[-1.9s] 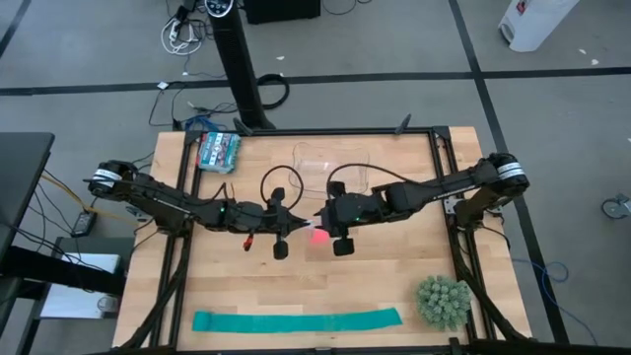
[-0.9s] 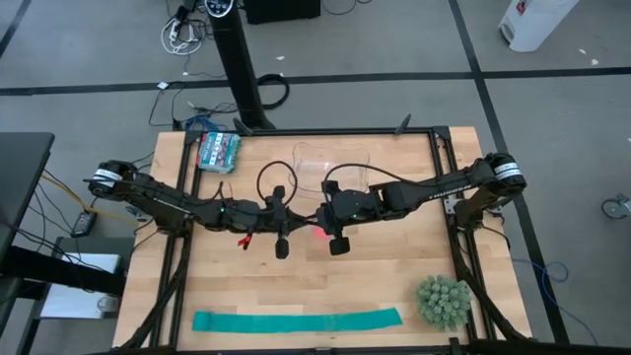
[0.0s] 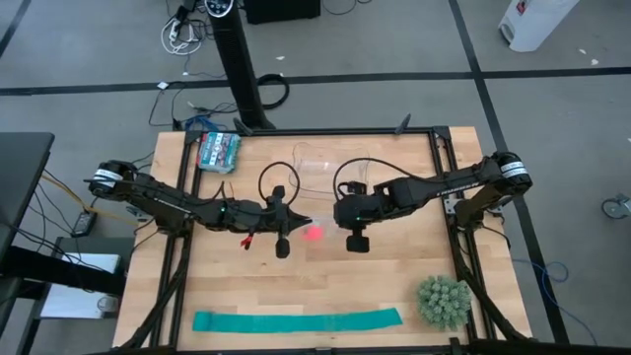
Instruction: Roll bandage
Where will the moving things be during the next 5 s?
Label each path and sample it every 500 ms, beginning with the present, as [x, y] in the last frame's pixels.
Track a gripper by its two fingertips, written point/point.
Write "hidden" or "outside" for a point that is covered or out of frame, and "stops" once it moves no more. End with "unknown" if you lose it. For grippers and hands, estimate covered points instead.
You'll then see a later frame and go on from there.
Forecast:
clear zip bag with pink cube: [321, 228] [322, 228] [324, 226] [331, 205] [332, 188] [332, 174] [329, 170] [328, 169] [328, 169] [327, 172] [326, 175]
robot's left gripper: [311, 220]/[311, 221] [311, 221]/[311, 221] [311, 220]/[311, 221] [315, 203]/[315, 203] [315, 151]/[315, 151] [326, 156]/[326, 156] [316, 157]/[316, 158] [311, 155]/[314, 164] [311, 145]/[312, 157] [313, 157]/[313, 171] [298, 156]/[300, 170]
robot's right gripper: [339, 222]/[339, 222] [347, 222]/[347, 222] [348, 223]/[348, 220] [346, 212]/[348, 199] [344, 183]/[349, 172] [346, 171]/[352, 160] [345, 166]/[351, 156] [343, 162]/[348, 152] [335, 163]/[338, 153] [324, 156]/[327, 147] [327, 174]/[327, 166]

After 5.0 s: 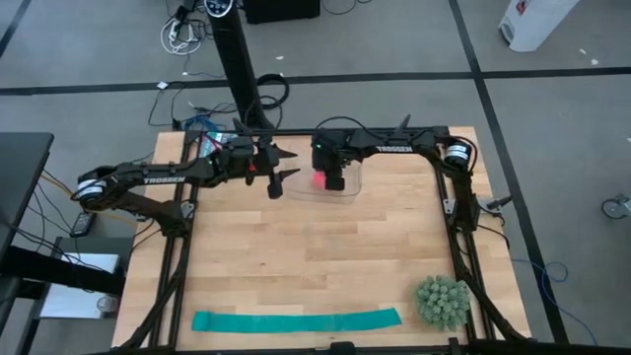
robot's left gripper: [298, 156]/[300, 170] [298, 157]/[301, 170] [301, 161]/[302, 176] [266, 165]/[271, 179] [260, 174]/[266, 187] [260, 194]/[263, 208] [260, 215]/[261, 226] [259, 228]/[257, 236] [259, 226]/[258, 234] stops
robot's right gripper: [327, 174]/[327, 166] [330, 178]/[330, 171] [325, 171]/[325, 163] [348, 176]/[350, 169] [373, 192]/[376, 186] [378, 208]/[380, 202] [380, 224]/[381, 217] [385, 233]/[385, 226] stops

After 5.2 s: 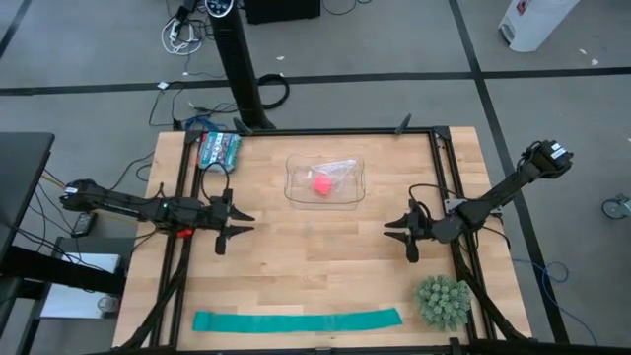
robot's right gripper: [384, 233]/[384, 226] [389, 232]/[389, 225] [388, 220]/[389, 213] [390, 199]/[392, 193] [400, 174]/[402, 170] [402, 167]/[405, 164] stops

